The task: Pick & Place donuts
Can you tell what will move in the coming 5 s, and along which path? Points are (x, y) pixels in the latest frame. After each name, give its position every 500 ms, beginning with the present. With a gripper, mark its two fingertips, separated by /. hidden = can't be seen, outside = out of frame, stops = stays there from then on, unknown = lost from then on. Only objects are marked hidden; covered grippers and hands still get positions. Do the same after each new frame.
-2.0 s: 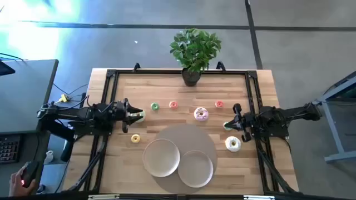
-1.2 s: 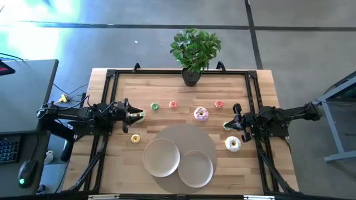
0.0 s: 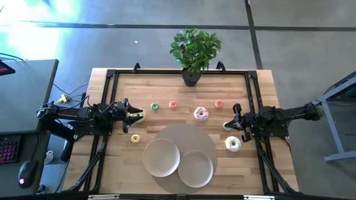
large mint-green donut: (138, 116) (138, 116) (138, 116) (138, 116) (139, 115) (141, 113) (153, 124) (158, 142) (159, 146) stops
robot's left gripper: (143, 112)/(143, 117) (143, 112)/(143, 117) (142, 107)/(142, 113) (139, 106)/(141, 111) (139, 118)/(141, 122) (141, 118)/(141, 118) (152, 129)/(152, 129) (157, 149)/(157, 149) (159, 149)/(158, 154) (154, 127)/(155, 133) (149, 110)/(150, 115)
robot's right gripper: (224, 126)/(224, 126) (224, 126)/(224, 126) (224, 126)/(224, 126) (224, 126)/(224, 126) (224, 126)/(224, 126) (225, 126)/(224, 126) (224, 115)/(224, 114) (224, 115)/(224, 115) (224, 115)/(224, 112) (214, 119)/(215, 113) (199, 123)/(200, 117)

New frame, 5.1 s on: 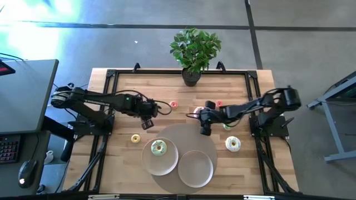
large pink striped donut: (201, 114) (196, 115) (172, 133) (166, 146) (165, 150) stops
large white sprinkled donut: (233, 144) (233, 144) (233, 144) (233, 144) (233, 144) (233, 144) hidden hidden (200, 132) (164, 152) (161, 155)
robot's left gripper: (147, 110)/(149, 114) (136, 103)/(139, 107) (145, 109)/(147, 113) (145, 108)/(147, 112) stops
robot's right gripper: (198, 122)/(199, 116) (197, 116)/(197, 116) (174, 138)/(174, 138) (166, 153)/(166, 153) (168, 161)/(168, 155) (206, 143)/(207, 136) (232, 149)/(235, 144) (228, 148)/(230, 146) (200, 136)/(200, 136) (167, 157)/(167, 157) (158, 167)/(158, 167)

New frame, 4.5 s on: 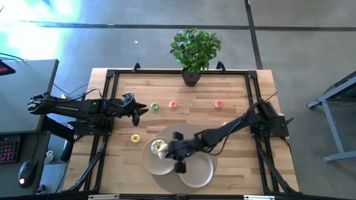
large white sprinkled donut: (164, 152) (161, 155) (159, 158) (156, 161) (154, 162) (152, 162) stops
robot's left gripper: (146, 106)/(148, 109) (146, 106)/(148, 110) (146, 106)/(148, 110) (146, 108)/(148, 112) (144, 113)/(146, 117) (143, 119)/(144, 123) (139, 126)/(140, 129) (140, 120)/(140, 124) (140, 117)/(141, 121) stops
robot's right gripper: (167, 157)/(167, 157) (158, 167)/(158, 167) (160, 171)/(160, 167) (160, 169)/(161, 164) (163, 164)/(163, 160) (165, 158)/(165, 154) (197, 135)/(198, 131) (216, 132)/(217, 129) (228, 128)/(230, 125) (226, 128)/(227, 127) (199, 142)/(199, 142)

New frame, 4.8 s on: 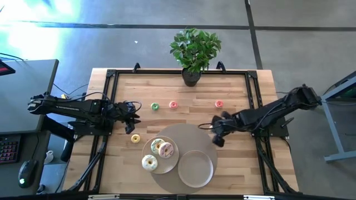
small pink donut: (219, 104) (219, 104) (219, 104) (219, 104) (219, 104) hidden hidden (200, 122) (193, 153) (191, 155) (190, 159)
robot's right gripper: (214, 132)/(214, 132) (196, 159)/(196, 158) (199, 163)/(199, 160) (201, 148)/(201, 143) (213, 117)/(215, 113) (218, 109)/(220, 105) (217, 106)/(218, 106) (201, 124)/(201, 123) (196, 159)/(196, 159) (193, 157)/(193, 156) (193, 161)/(192, 156)

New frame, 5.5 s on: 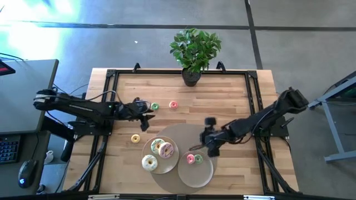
small pink donut: (174, 105) hidden hidden hidden hidden hidden (187, 169) stops
robot's left gripper: (154, 111)/(155, 115) (170, 108)/(171, 112) (176, 104)/(178, 108) (173, 105)/(174, 106) (179, 114)/(179, 114) (189, 149)/(189, 149) (186, 170)/(186, 170) (188, 167)/(188, 168) (184, 168)/(184, 173) (157, 134)/(158, 138) (131, 130)/(133, 133)
robot's right gripper: (201, 141)/(201, 136) (209, 122)/(210, 118) (212, 121)/(213, 117) (219, 120)/(221, 116) (219, 121)/(221, 117) (218, 117)/(220, 113) (212, 117)/(215, 113) (211, 117)/(213, 113) (209, 117)/(212, 114) stops

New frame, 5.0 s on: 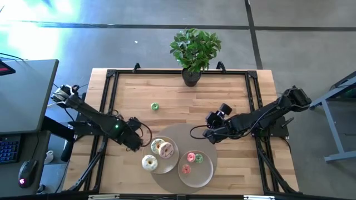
small yellow donut: hidden hidden hidden hidden hidden hidden (178, 158) (192, 166) (196, 168) stops
robot's left gripper: (131, 130)/(133, 133) (132, 135)/(134, 138) (136, 137)/(137, 140) (134, 137)/(136, 139) (137, 139)/(137, 140) (140, 135)/(140, 135) (178, 159)/(178, 159) (193, 168)/(193, 168) (193, 164)/(193, 166) (184, 151)/(185, 154) (153, 117)/(153, 117)
robot's right gripper: (207, 118)/(210, 114) (206, 118)/(209, 114) (206, 118)/(209, 114) (206, 118)/(209, 114) (206, 118)/(209, 114) (206, 118)/(209, 114) (206, 118)/(209, 114) (206, 118)/(208, 114) (206, 118)/(208, 114) (206, 119)/(208, 114) (198, 122)/(200, 118)

